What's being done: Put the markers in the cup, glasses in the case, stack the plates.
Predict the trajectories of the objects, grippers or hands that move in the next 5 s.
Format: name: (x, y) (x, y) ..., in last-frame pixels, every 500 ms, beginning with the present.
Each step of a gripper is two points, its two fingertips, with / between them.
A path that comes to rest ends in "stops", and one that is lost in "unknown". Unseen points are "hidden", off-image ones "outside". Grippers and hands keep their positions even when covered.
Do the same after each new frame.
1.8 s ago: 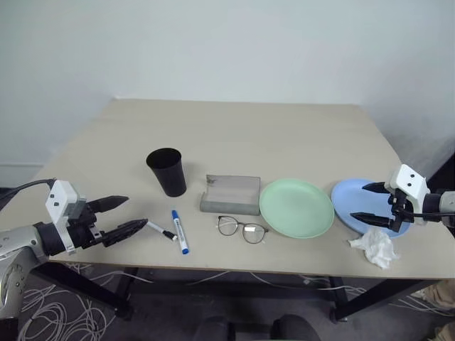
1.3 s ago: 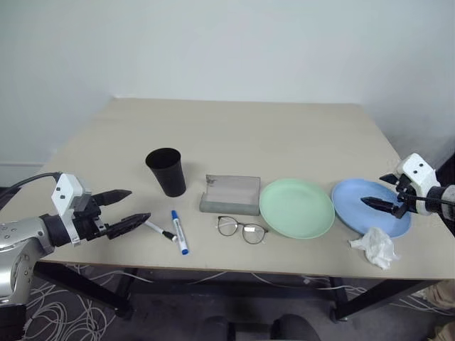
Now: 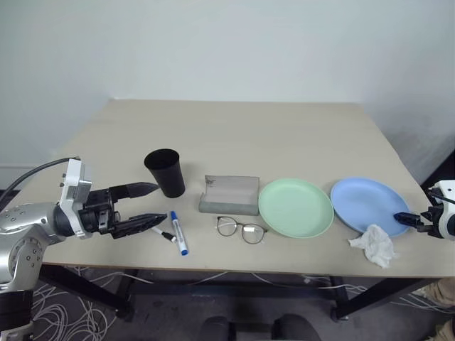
blue plate: (370, 207) (371, 208) (372, 179) (333, 181) (307, 199) (301, 207) stops
crumpled white tissue: (375, 245) (376, 247) (377, 241) (380, 242) (380, 242) (380, 242) (381, 243) (379, 241) (377, 239) (373, 239) (373, 205)
right gripper: (402, 220)/(394, 215) (403, 212)/(399, 209) (406, 188)/(403, 185) (367, 179)/(364, 176) (337, 190)/(335, 188) (342, 194)/(339, 192) (363, 187)/(359, 185) (385, 204)/(374, 208) (392, 224)/(374, 235) (382, 231)/(371, 240) (376, 201)/(373, 203)

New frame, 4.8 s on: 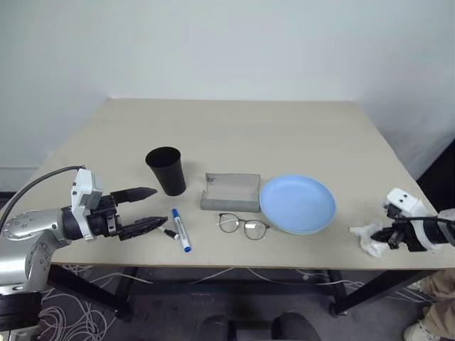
blue plate: (299, 205) (300, 204) (302, 203) (303, 202) (305, 201) stops
crumpled white tissue: (370, 238) (336, 196) (316, 192) stops
eyeglasses: (243, 226) (244, 225) (246, 224) (248, 223) (250, 222) (251, 221) (252, 221) (253, 221) (254, 220) (255, 221) (253, 213)
gray glasses case: (231, 193) (232, 192) (234, 191) (236, 190) (238, 189) stops
blue-capped marker: (182, 230) (182, 229) (184, 228) (187, 226) (189, 225) (190, 224) (191, 223) stops
black-capped marker: (162, 228) (163, 228) (165, 226) (167, 224) (170, 222) (171, 221) (172, 221) stops
left gripper: (158, 191)/(168, 218) (157, 190)/(167, 217) (176, 193)/(182, 220) (205, 196)/(205, 225) (234, 200)/(227, 230) (251, 203)/(242, 230) (256, 209)/(249, 229) (257, 213)/(253, 224) (257, 213)/(255, 217) (259, 213)/(256, 217) (256, 206)/(254, 209)
right gripper: (373, 234)/(370, 237) (339, 193)/(337, 196) (322, 187)/(318, 197) (324, 184)/(318, 204) (325, 182)/(318, 211) (328, 184)/(318, 213) (327, 182)/(316, 211) (326, 182)/(316, 210) (326, 181)/(316, 210) (327, 179)/(315, 206) (327, 177)/(314, 205)

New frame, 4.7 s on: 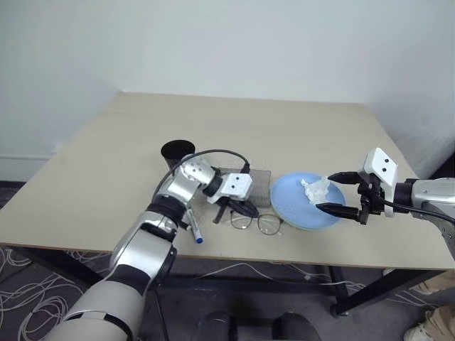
eyeglasses: (256, 222) (252, 208) (248, 195) (246, 188) (244, 197) (242, 205) (239, 209) (239, 211) (239, 213) (240, 213) hidden
gray glasses case: (240, 188) (242, 188) (243, 188) (244, 188) (243, 194) (241, 201) (241, 205) (241, 205) (240, 206) (242, 208) (244, 220)
left gripper: (259, 213)/(257, 217) (254, 202)/(252, 206) (250, 190)/(248, 194) (247, 184)/(246, 188) (246, 192)/(244, 196) (244, 200)/(242, 204) (243, 199)/(242, 204) (248, 173)/(248, 183) (244, 163)/(244, 171) (236, 179)/(235, 183) (239, 202)/(238, 206)

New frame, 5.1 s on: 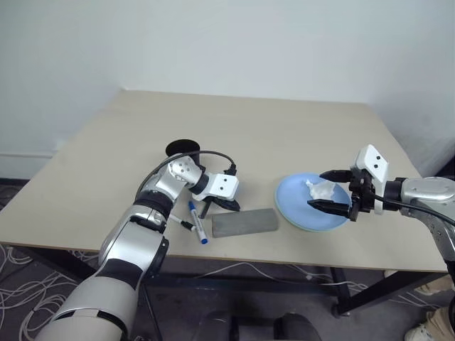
blue-capped marker: (198, 222) (198, 222) (198, 222) (198, 220) (195, 220) (196, 219) (196, 219) (197, 218) (207, 201) (217, 151) (179, 101)
left gripper: (240, 207)/(239, 210) (232, 183)/(230, 186) (220, 186)/(220, 189) (193, 174)/(194, 177) (183, 178)/(198, 175) (178, 207)/(199, 204) (185, 216)/(202, 213) (193, 214)/(199, 214) (206, 192)/(212, 193) (226, 132)/(231, 136) (177, 79)/(185, 81)
right gripper: (319, 175)/(307, 202) (318, 175)/(306, 202) (320, 178)/(308, 205) (315, 177)/(304, 204) (308, 178)/(299, 204) (306, 177)/(298, 204) (305, 177)/(296, 204) (304, 177)/(296, 203) (303, 175)/(294, 202) (300, 173)/(291, 200) (299, 172)/(290, 199)

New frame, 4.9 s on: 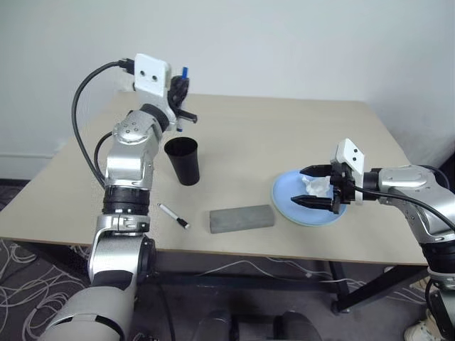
blue-capped marker: (182, 99) (168, 108) (181, 128) (185, 147) (184, 160) (183, 160) stops
left gripper: (181, 77)/(188, 79) (164, 87)/(173, 89) (178, 109)/(187, 109) (174, 116)/(193, 118) (166, 121)/(198, 124) (160, 129)/(190, 126) (153, 136)/(183, 129) (150, 151)/(179, 142) (151, 179)/(178, 169) (153, 206)/(177, 196) (159, 215)/(179, 205)

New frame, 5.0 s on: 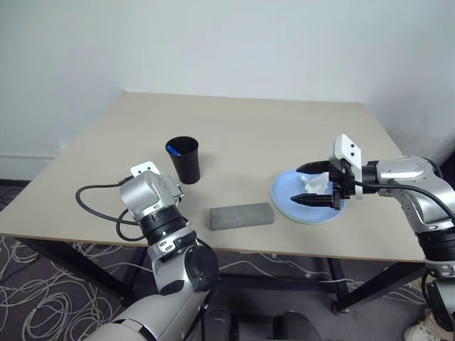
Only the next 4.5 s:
black-capped marker: hidden hidden hidden hidden hidden (171, 107) (174, 123) (179, 137) hidden hidden
left gripper: (159, 215)/(179, 205) (166, 212)/(175, 208) (169, 210)/(174, 208) (169, 164)/(175, 163) (169, 118)/(176, 118) (164, 90)/(171, 89) (167, 105)/(175, 105) (174, 119)/(182, 119) (168, 121)/(194, 122) (146, 110)/(175, 121)

